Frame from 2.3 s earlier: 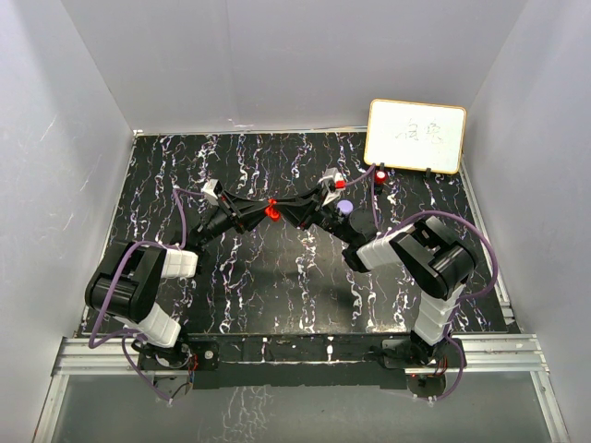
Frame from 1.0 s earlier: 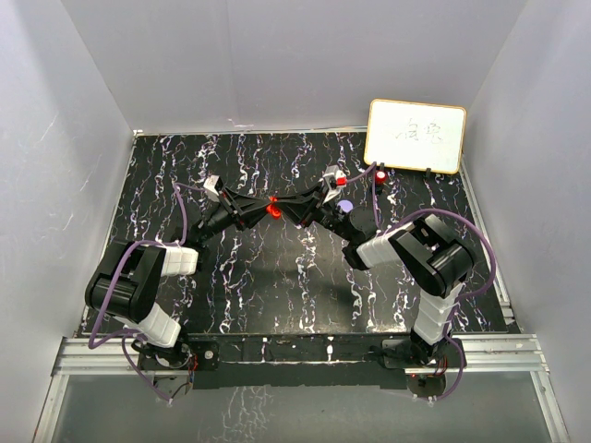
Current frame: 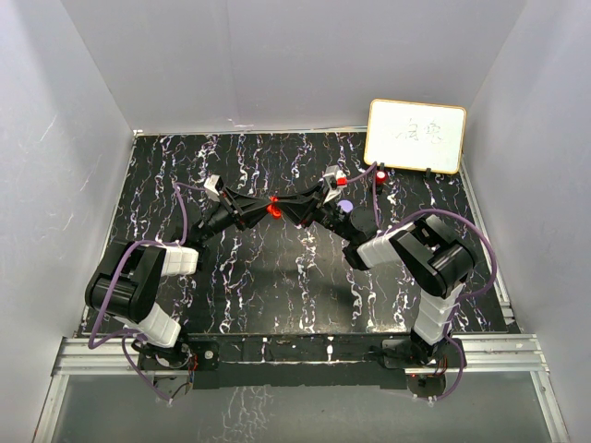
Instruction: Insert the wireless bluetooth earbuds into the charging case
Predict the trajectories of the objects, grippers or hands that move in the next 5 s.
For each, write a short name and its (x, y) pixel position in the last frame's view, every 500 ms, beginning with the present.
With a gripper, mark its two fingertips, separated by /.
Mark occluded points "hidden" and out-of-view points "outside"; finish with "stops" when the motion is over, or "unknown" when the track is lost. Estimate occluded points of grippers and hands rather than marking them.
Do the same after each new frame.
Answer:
red charging case: (274, 210) (274, 210) (276, 210) (277, 210) (275, 214) (264, 215) (252, 215) (248, 214) (244, 212) stops
red earbud: (273, 198) (273, 198) (275, 199) (276, 200) (275, 210) (264, 211) (253, 211) (249, 210) (245, 209) stops
robot's left gripper: (273, 204)/(272, 201) (274, 204)/(272, 200) (275, 204)/(274, 200) (275, 204)/(274, 200) (274, 214)/(273, 209) (252, 210)/(252, 207) (248, 213)/(248, 210) (247, 213)/(247, 210) (239, 210)/(240, 207) stops
robot's right gripper: (273, 203)/(276, 199) (274, 202)/(276, 198) (276, 202)/(279, 197) (279, 200)/(283, 195) (288, 191)/(293, 185) (279, 180)/(289, 174) (277, 219)/(288, 215) (273, 218)/(284, 215) (260, 222)/(270, 219) (258, 220)/(270, 216) (262, 204)/(275, 201)

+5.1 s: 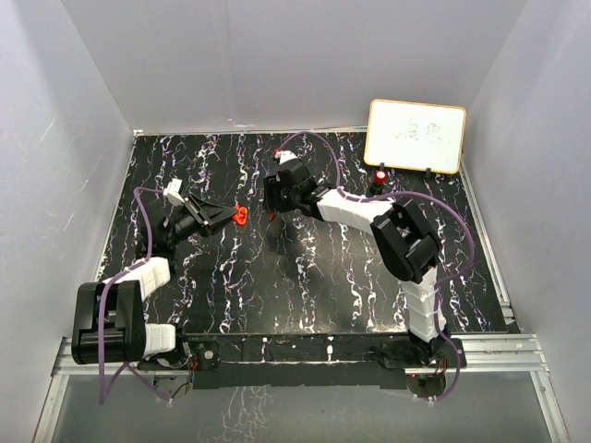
red charging case: (240, 215) (239, 214) (239, 214) (238, 213) (238, 214) (238, 214) (242, 213) (245, 213) (258, 208) (276, 200) (280, 199)
red earbud: (241, 211) (240, 211) (240, 210) (240, 209) (240, 210) (240, 210) (243, 209) (247, 209) (260, 205) (277, 197) (281, 196)
red earbud: (272, 216) (272, 217) (272, 218) (272, 218) (272, 218) (274, 215) (279, 206) (285, 197) (287, 191) stops
robot's left gripper: (236, 213)/(237, 209) (236, 212)/(236, 209) (235, 211)/(235, 208) (235, 211)/(235, 208) (234, 211)/(234, 209) (234, 211)/(234, 208) (234, 213)/(234, 210) (236, 211)/(237, 208) (258, 208)/(258, 204) (273, 197)/(273, 193) (279, 196)/(279, 193)
robot's right gripper: (264, 207)/(278, 204) (268, 214)/(282, 213) (269, 213)/(278, 213) (270, 214)/(277, 213) (270, 214)/(275, 213) (271, 213)/(274, 213) (279, 215)/(283, 215) (286, 200)/(290, 199) (288, 189)/(292, 188) stops

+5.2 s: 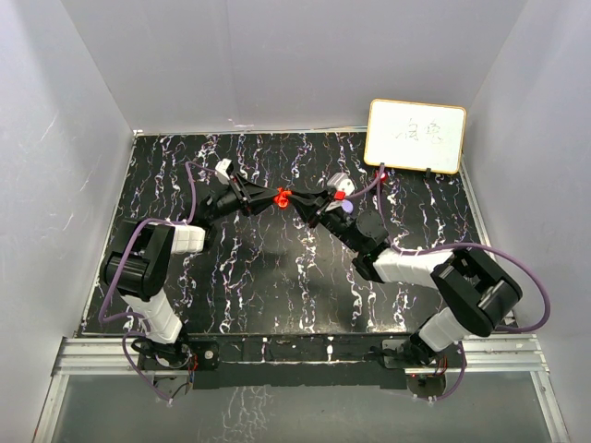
red charging case: (282, 198) (283, 200) (284, 201) (285, 201) (286, 204) stops
red earbud: (282, 196) (283, 197) (284, 198) (285, 198) (286, 202) stops
robot's left gripper: (280, 196)/(280, 192) (282, 198)/(282, 194) (284, 199)/(284, 196) (285, 200)/(284, 196) (285, 201)/(284, 198) stops
robot's right gripper: (288, 194)/(291, 191) (286, 196)/(289, 193) (286, 201)/(289, 198) (286, 207)/(289, 203) stops

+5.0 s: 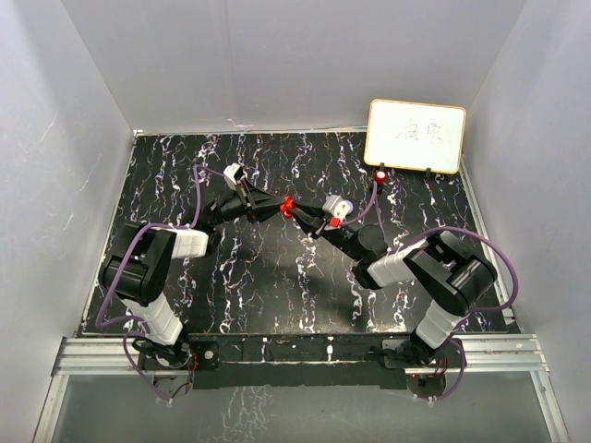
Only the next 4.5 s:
red charging case: (287, 207) (288, 208) (289, 209) (289, 207) (289, 206) (294, 206) (299, 205) stops
red earbud: (287, 206) (288, 208) (289, 209) (289, 209) (290, 208) (295, 207) (300, 207) (305, 207) hidden hidden
red earbud: (289, 204) (291, 204) (291, 205) (291, 205) (292, 203) (297, 203) (302, 202) (307, 202) hidden hidden
robot's left gripper: (287, 205)/(286, 201) (287, 204)/(287, 201) (288, 206)/(288, 202) (285, 203)/(285, 200) (285, 204)/(285, 199) (301, 205)/(301, 200) (301, 204)/(302, 200) (302, 203)/(302, 199) (300, 207)/(300, 202) (296, 209)/(297, 205)
robot's right gripper: (288, 207)/(292, 201) (287, 207)/(293, 199) (292, 200)/(300, 191) (306, 188)/(320, 180) (310, 232)/(331, 220) (297, 219)/(319, 208) (296, 211)/(319, 202) (299, 211)/(323, 203) (306, 208)/(331, 201) (324, 199)/(357, 196)

